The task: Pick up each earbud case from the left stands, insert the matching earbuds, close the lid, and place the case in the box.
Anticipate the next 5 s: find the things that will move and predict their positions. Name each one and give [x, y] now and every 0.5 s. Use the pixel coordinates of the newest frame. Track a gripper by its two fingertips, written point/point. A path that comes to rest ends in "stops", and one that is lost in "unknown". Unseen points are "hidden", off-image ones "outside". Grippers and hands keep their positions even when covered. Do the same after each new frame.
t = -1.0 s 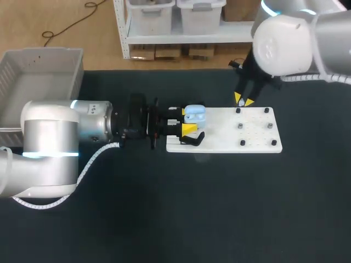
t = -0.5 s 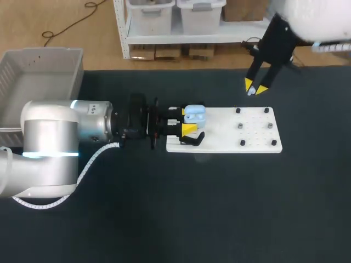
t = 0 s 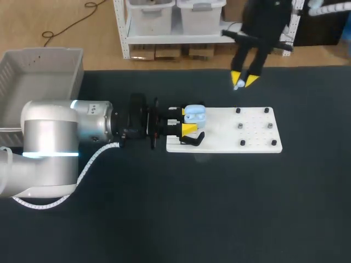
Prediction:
light blue earbud: [240, 84] [216, 89] [210, 94] [203, 99] [196, 105] [188, 113] [191, 113] [194, 113] [194, 112] [192, 112] [190, 113]
robot's right gripper: [235, 86]/[242, 87] [213, 90]/[220, 90] [207, 87]/[214, 87] [194, 96]/[201, 94] [192, 109]/[199, 107] [185, 113]/[191, 111] [187, 114]/[193, 112] [190, 114]/[197, 112] [190, 113]/[197, 111] [189, 113]/[195, 112] [187, 114]/[194, 112]

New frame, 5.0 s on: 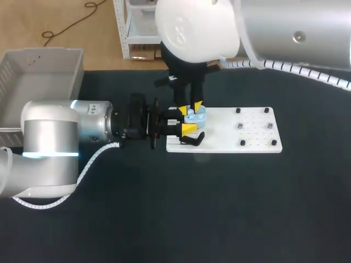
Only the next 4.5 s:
light blue earbud case: [195, 117] [195, 117] [195, 117] [195, 117] [195, 117] [193, 114] [188, 109] [184, 105] [157, 88] [131, 73]
robot's left gripper: [196, 117]/[196, 125] [196, 117]/[196, 125] [196, 117]/[196, 125] [196, 117]/[196, 125] [196, 117]/[196, 125] [196, 117]/[196, 125] [196, 117]/[196, 125] [190, 109]/[191, 117] [160, 81]/[162, 88] [114, 71]/[118, 77]
robot's right gripper: [187, 114]/[194, 112] [188, 115]/[194, 113] [177, 113]/[200, 106] [195, 88]/[233, 88] [201, 98]/[237, 100] [197, 111]/[233, 112] [199, 110]/[235, 111] [216, 85]/[255, 88] [228, 100]/[268, 98] [228, 102]/[267, 100]

